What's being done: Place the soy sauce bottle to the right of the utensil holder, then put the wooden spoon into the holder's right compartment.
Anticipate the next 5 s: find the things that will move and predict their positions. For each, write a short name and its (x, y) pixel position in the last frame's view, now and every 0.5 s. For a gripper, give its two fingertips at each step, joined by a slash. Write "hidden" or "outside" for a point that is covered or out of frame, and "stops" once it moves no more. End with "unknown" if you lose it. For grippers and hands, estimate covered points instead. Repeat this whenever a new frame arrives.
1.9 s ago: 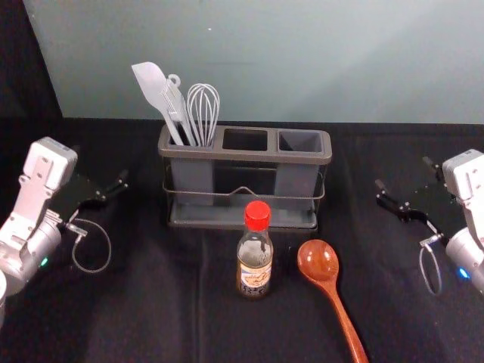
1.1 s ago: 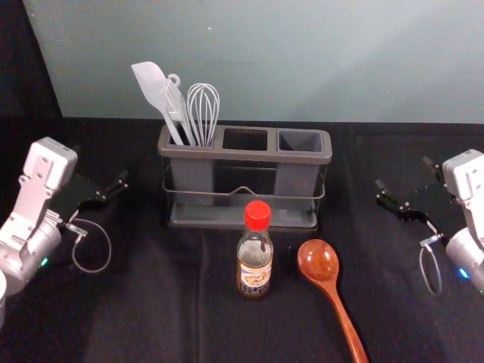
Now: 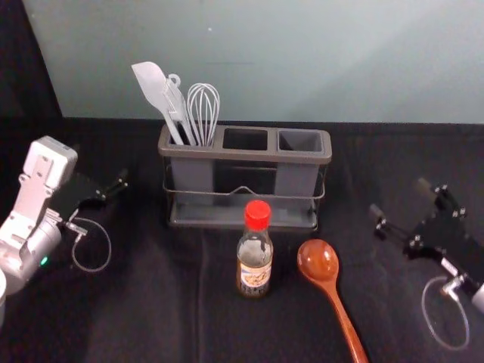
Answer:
soy sauce bottle with red cap: (255, 253) (255, 253) (255, 253) (255, 253) (255, 253) (254, 253) (254, 253) (298, 244) (343, 234) (377, 223) (370, 206)
robot's right gripper: (371, 213)/(416, 185) (311, 246)/(343, 209) (258, 246)/(287, 202) (238, 240)/(267, 198) (228, 236)/(257, 195) (231, 232)/(255, 198) (238, 222)/(249, 207) (241, 222)/(252, 205) (313, 210)/(326, 193) (380, 186)/(394, 172) (374, 159)/(388, 148)

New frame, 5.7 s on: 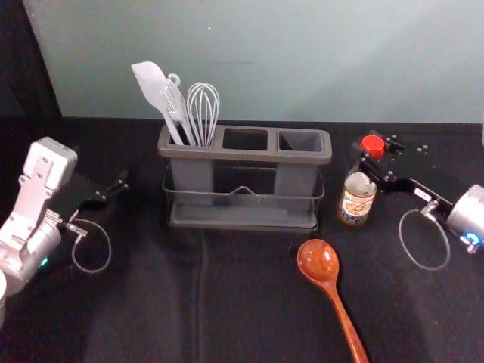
robot's right gripper: (353, 148)/(367, 138) (348, 149)/(361, 139) (349, 150)/(363, 140) (341, 156)/(370, 134) (339, 158)/(374, 132) (359, 146)/(401, 115) (328, 201)/(367, 165) (306, 260)/(348, 234) (299, 269)/(340, 251) (292, 262)/(333, 244) (293, 264)/(333, 246)

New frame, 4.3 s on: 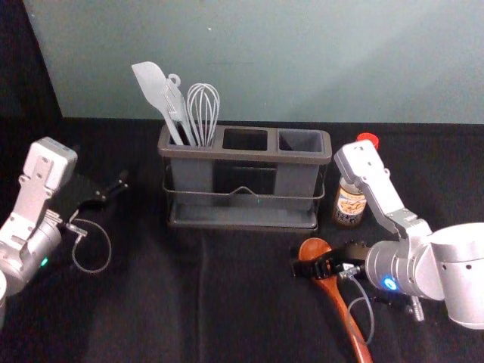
wooden spoon: (332, 291) (331, 291) (331, 291) (331, 291) (330, 288) (328, 279) (325, 245) (320, 171) (315, 98) (306, 44) (295, 37)
robot's right gripper: (293, 266)/(333, 248) (293, 263)/(333, 245) (291, 265)/(330, 247) (290, 265)/(330, 247) (291, 264)/(328, 247) (293, 263)/(326, 248) (284, 217)/(316, 198) (289, 123)/(327, 95) (292, 37)/(335, 14) (276, 9)/outside (267, 10)/outside

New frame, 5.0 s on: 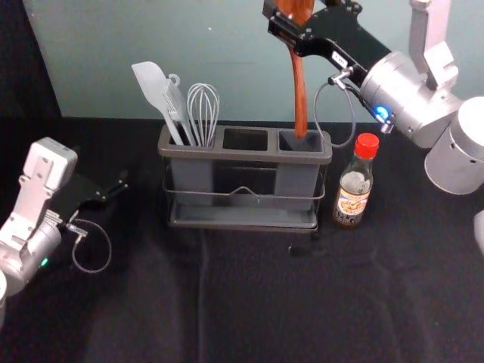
wooden spoon: (295, 37) (293, 58) (296, 87) (299, 112) (301, 128) (302, 144) (298, 139) (289, 137) stops
robot's right gripper: (267, 10)/outside (264, 29)/(301, 9) (272, 58)/(308, 39) (279, 89)/(314, 67) (285, 113)/(318, 93) (284, 118)/(318, 98) (281, 120)/(322, 95) (281, 120)/(322, 94) (302, 119)/(348, 92) (342, 183)/(394, 156) (358, 218)/(410, 198)

